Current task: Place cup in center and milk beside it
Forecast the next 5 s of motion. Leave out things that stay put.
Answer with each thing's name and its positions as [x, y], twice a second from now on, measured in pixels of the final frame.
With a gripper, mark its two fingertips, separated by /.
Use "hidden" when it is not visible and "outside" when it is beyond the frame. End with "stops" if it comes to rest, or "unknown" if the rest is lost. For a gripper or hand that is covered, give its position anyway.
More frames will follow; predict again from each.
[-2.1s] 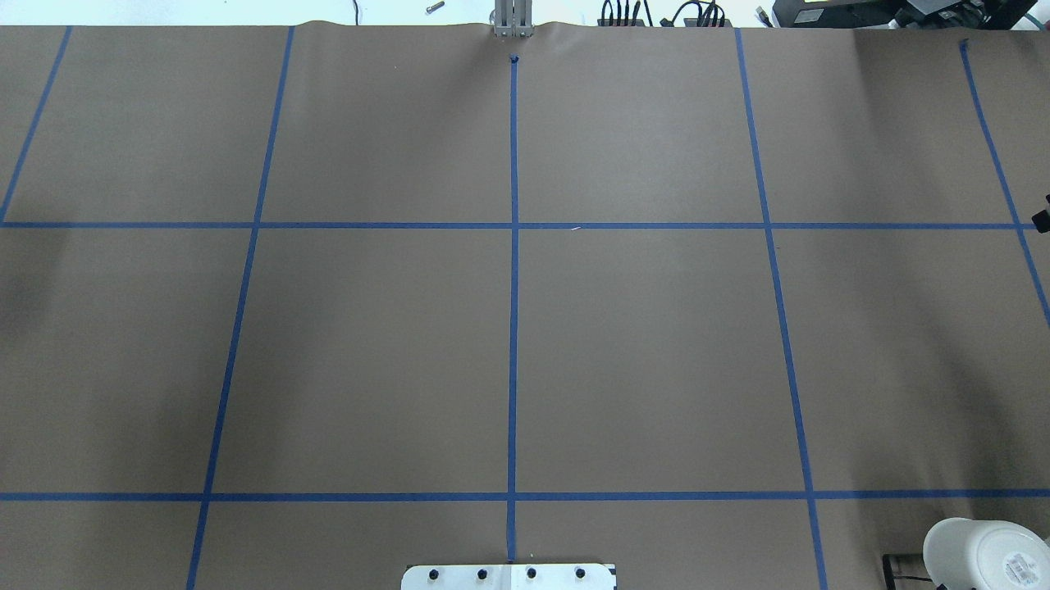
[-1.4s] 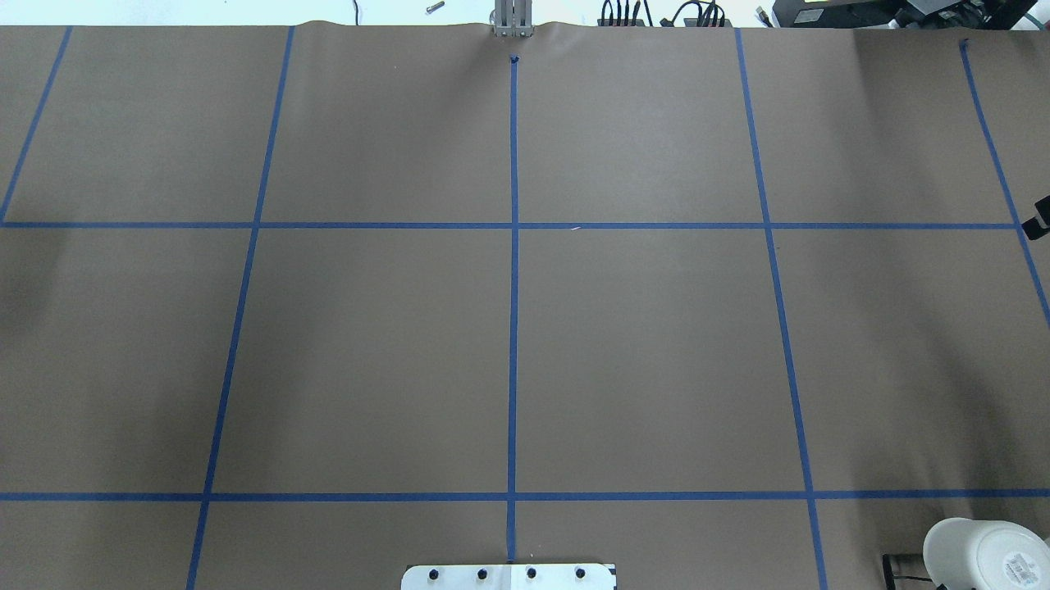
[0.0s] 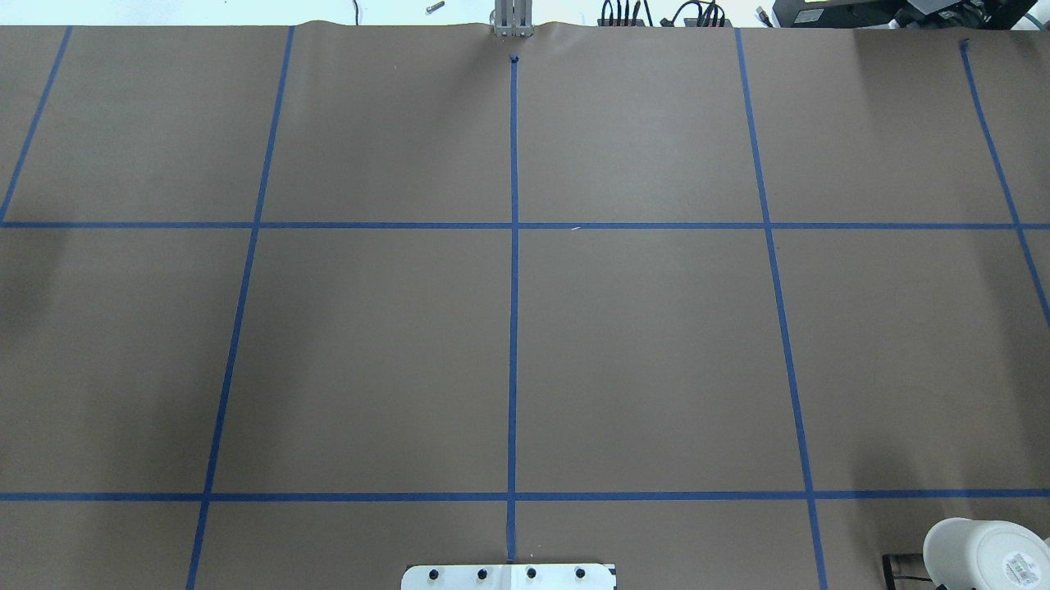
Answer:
white mug: hidden hidden hidden hidden hidden hidden [849, 225] [639, 246] [540, 271] [509, 246] [510, 227]
robot's right gripper: outside outside outside outside outside outside [871, 189]/[873, 187] [642, 233]/[644, 232] [561, 261]/[563, 260] [535, 227]/[537, 226] [539, 205]/[541, 204]

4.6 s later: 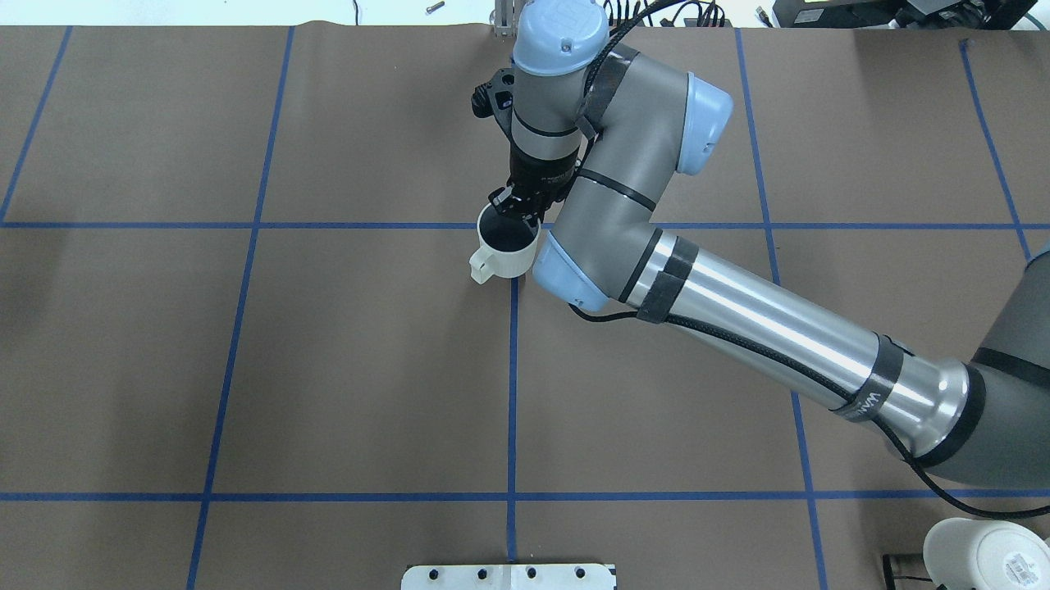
white mug: [505, 243] [511, 225] [515, 220] stops
robot's right gripper: [535, 222]/[537, 221] [539, 205]/[542, 204] [541, 204]/[544, 202] [524, 201]/[551, 188] [552, 164]/[606, 143] [650, 169]/[705, 150] [680, 178]/[735, 159] [696, 185]/[751, 165] [699, 185]/[754, 165] [705, 188]/[760, 169] [710, 192]/[765, 173]

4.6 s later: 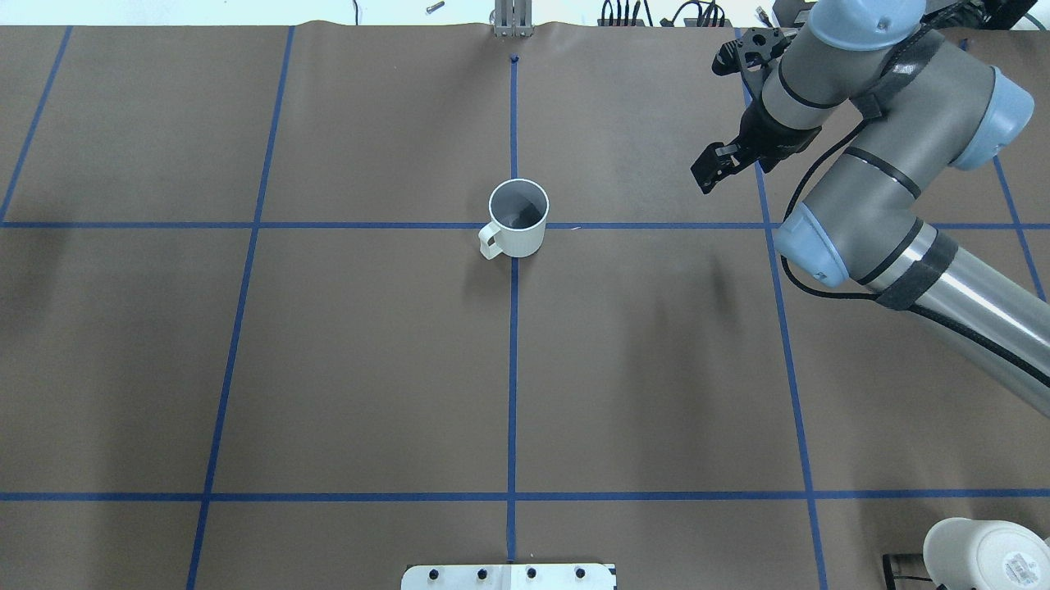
blue and white milk carton: hidden hidden hidden hidden hidden hidden hidden hidden hidden [87, 154] [204, 143]
robot's left gripper: outside outside outside outside outside outside outside outside outside outside [185, 172]/[208, 135]
robot's right gripper: [705, 189]/[761, 169] [710, 193]/[766, 174] [711, 198]/[766, 178] [712, 200]/[766, 181] [711, 200]/[766, 181] [713, 201]/[768, 182] [714, 202]/[769, 182] [721, 207]/[776, 188] [757, 206]/[814, 189] [903, 206]/[966, 197] [1024, 223]/outside

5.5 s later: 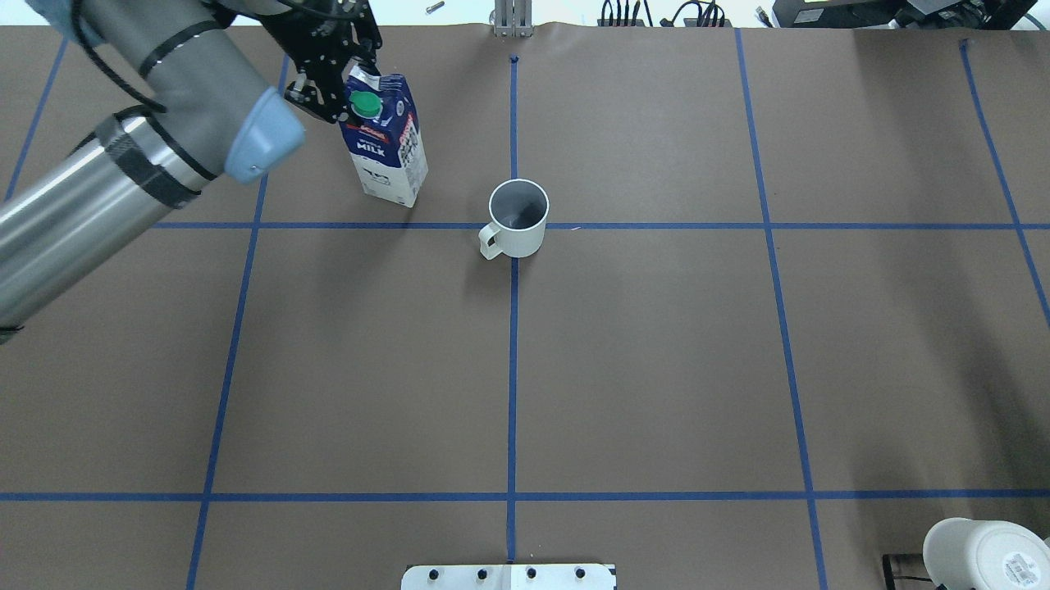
blue and white milk carton: [384, 138] [434, 134] [455, 137] [460, 144] stops
robot's left gripper: [370, 170]/[390, 136] [431, 167]/[448, 133] [447, 170]/[464, 137] [449, 183]/[470, 143] [429, 174]/[459, 117] [291, 168]/[333, 112] [89, 181]/[151, 160] outside outside outside outside
robot's right gripper: outside outside outside outside outside outside outside outside outside [1035, 206]/outside [1026, 209]/outside

